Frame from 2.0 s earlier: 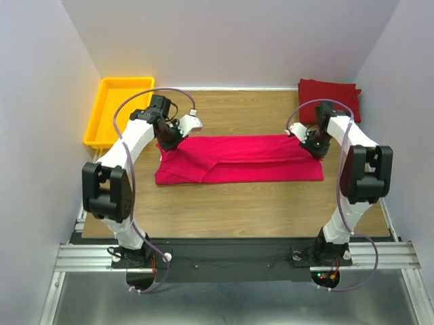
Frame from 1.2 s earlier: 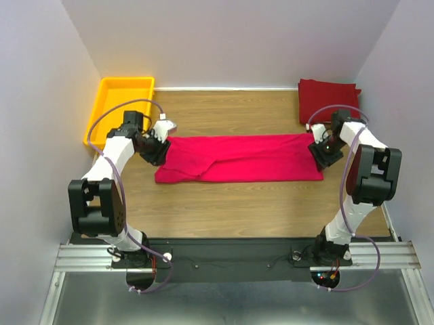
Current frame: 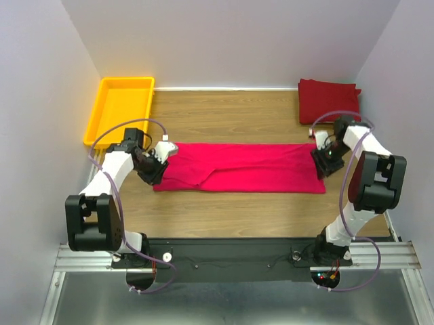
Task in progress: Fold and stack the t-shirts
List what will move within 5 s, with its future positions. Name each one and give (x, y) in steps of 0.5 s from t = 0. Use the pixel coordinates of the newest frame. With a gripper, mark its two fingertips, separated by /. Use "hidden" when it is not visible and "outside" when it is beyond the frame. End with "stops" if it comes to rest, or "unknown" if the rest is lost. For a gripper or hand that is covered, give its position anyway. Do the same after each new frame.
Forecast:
robot's left gripper: (157, 179)/(161, 183) (160, 167)/(166, 170) (160, 169)/(166, 171) (160, 172)/(166, 174) (159, 172)/(166, 174) (161, 175)/(166, 177) (162, 173)/(166, 174) (164, 174)/(166, 174) (166, 163)/(166, 163) (171, 148)/(171, 148) (172, 159)/(172, 159)
robot's right gripper: (318, 179)/(325, 176) (257, 154)/(263, 153) (198, 186)/(206, 187) (193, 181)/(201, 184) (193, 185)/(198, 187) (195, 186)/(196, 186) (196, 186)/(196, 186) (196, 185)/(196, 185) (200, 178)/(200, 178) (207, 155)/(207, 155) (208, 159)/(208, 159)

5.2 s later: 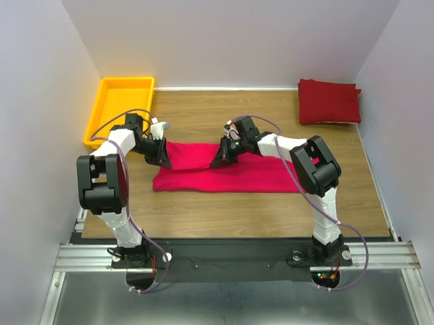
bright pink t-shirt: (238, 168) (238, 168) (238, 168) (239, 167) (241, 166) (244, 164) (237, 169) (226, 177) stops
robot's left gripper: (171, 167)/(171, 167) (167, 164)/(172, 165) (181, 159)/(184, 160) (182, 146)/(185, 147) (183, 136)/(188, 138) (182, 168)/(183, 168) (190, 120)/(194, 122) (190, 123)/(195, 125) (201, 144)/(205, 146) (206, 133)/(211, 136) (207, 142)/(211, 144)
robot's right gripper: (210, 166)/(210, 166) (212, 166)/(215, 167) (207, 162)/(209, 162) (210, 164)/(214, 164) (264, 143)/(270, 141) (281, 169)/(285, 166) (242, 192)/(247, 188) (244, 188)/(248, 185) (239, 210)/(243, 208) (236, 161)/(241, 159) (241, 146)/(245, 146)

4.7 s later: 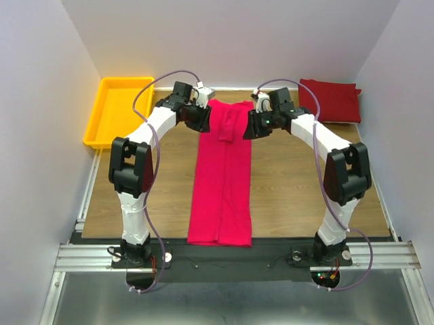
bright pink t-shirt: (223, 176) (223, 175) (228, 161) (232, 153) stops
robot's left gripper: (205, 129)/(210, 131) (208, 145)/(212, 147) (212, 131)/(215, 131) (208, 125)/(217, 127) (181, 78)/(199, 97) (198, 185)/(198, 201) (208, 208)/(206, 218) (213, 213)/(210, 222) (211, 215)/(211, 215) (212, 210)/(212, 210) (209, 207)/(209, 207)
robot's right gripper: (243, 139)/(247, 138) (243, 148)/(246, 147) (247, 131)/(250, 131) (240, 124)/(255, 122) (259, 104)/(276, 89) (260, 200)/(261, 185) (267, 219)/(265, 209) (262, 214)/(260, 207) (262, 211)/(262, 211) (263, 204)/(263, 204) (266, 196)/(266, 196)

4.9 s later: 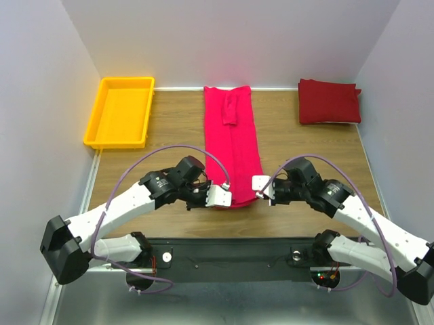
bright pink t-shirt: (232, 149) (234, 162) (233, 156) (233, 150) (232, 147) (232, 147) (232, 147) (232, 145) (230, 138) (233, 157) (236, 189)
robot's left gripper: (210, 203)/(210, 203) (208, 218)/(208, 218) (208, 173)/(208, 173) (208, 145)/(208, 145) (203, 131)/(204, 142) (208, 167)/(208, 180) (212, 177)/(212, 189) (212, 187)/(212, 187) (206, 147)/(206, 147) (207, 190)/(207, 190) (207, 195)/(207, 195)
robot's right gripper: (264, 194)/(264, 194) (269, 210)/(269, 210) (266, 176)/(266, 176) (261, 150)/(261, 150) (263, 148)/(265, 135) (259, 186)/(259, 175) (255, 188)/(255, 182) (255, 187)/(255, 187) (255, 151)/(255, 151) (268, 183)/(268, 183) (267, 194)/(267, 194)

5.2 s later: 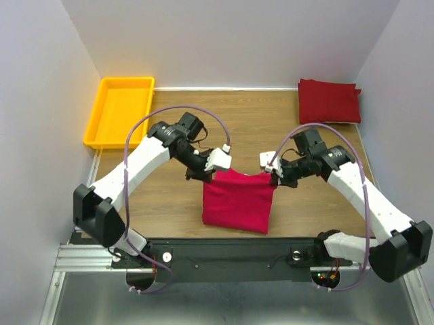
bright pink t-shirt: (238, 202) (241, 192) (242, 185) (242, 185) (242, 184) (242, 184) (242, 184) (242, 184) (243, 185) stops
robot's left gripper: (211, 182)/(211, 182) (218, 162)/(218, 163) (218, 147)/(218, 157) (209, 164)/(213, 171) (208, 182)/(212, 186) (234, 140)/(236, 152) (257, 153)/(257, 164) (259, 162)/(259, 167) (262, 166)/(262, 166) (269, 165)/(269, 165) (269, 166)/(269, 166)
robot's right gripper: (270, 184)/(270, 184) (269, 172)/(269, 171) (271, 166)/(273, 158) (266, 158)/(270, 156) (255, 154)/(258, 153) (262, 143)/(264, 142) (265, 155)/(267, 154) (265, 159)/(267, 159) (264, 161)/(265, 160) (261, 162)/(264, 162) (259, 162)/(263, 162)

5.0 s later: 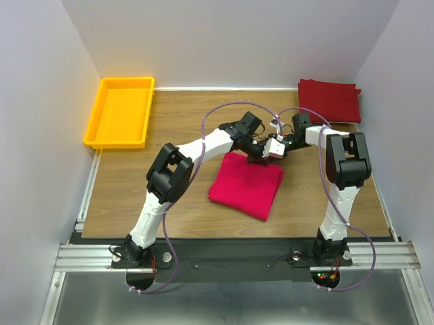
robot's left gripper: (269, 166)/(269, 166) (271, 165)/(271, 165) (274, 168)/(274, 168) (273, 170)/(273, 170) (273, 168)/(273, 168) (273, 168)/(273, 168) (275, 169)/(275, 169) (276, 170)/(276, 170) (278, 171)/(278, 171) (278, 174)/(278, 174) (279, 168)/(277, 174)
robot's right gripper: (259, 162)/(263, 162) (260, 163)/(261, 163) (260, 163)/(261, 163) (257, 163)/(259, 163) (270, 159)/(272, 158) (271, 168)/(272, 167) (270, 175)/(271, 174) (270, 174)/(271, 174) (270, 174)/(271, 174) (270, 174)/(271, 174) (268, 170)/(269, 170)

